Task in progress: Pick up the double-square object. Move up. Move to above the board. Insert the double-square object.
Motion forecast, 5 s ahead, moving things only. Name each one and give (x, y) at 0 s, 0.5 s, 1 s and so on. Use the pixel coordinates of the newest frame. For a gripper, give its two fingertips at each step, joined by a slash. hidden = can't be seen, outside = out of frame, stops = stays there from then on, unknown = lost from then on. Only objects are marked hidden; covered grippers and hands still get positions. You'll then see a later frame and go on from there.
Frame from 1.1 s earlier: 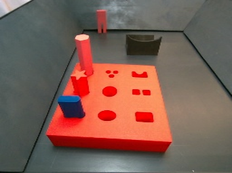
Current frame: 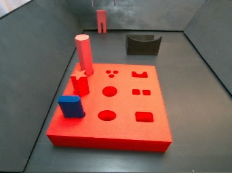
red double-square peg: (102, 21) (102, 21) (102, 21) (102, 21) (101, 20) (100, 19) (100, 12) (102, 4) (104, 0) hidden hidden
gripper: (115, 6)/(95, 7) (114, 9)/(95, 10) (113, 13)/(95, 14) (112, 15)/(95, 16) (106, 14)/(98, 14) (104, 13)/(96, 13) (104, 5)/(96, 6) outside outside outside outside

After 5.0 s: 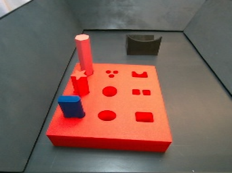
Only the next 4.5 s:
red double-square peg: hidden hidden hidden hidden (112, 0) (117, 0) (143, 28) (155, 60) (149, 69) (142, 74)
gripper: outside outside outside outside outside outside (156, 8)/(133, 9) (167, 48)/(147, 50) (161, 60)/(142, 61) (154, 65)/(136, 65)

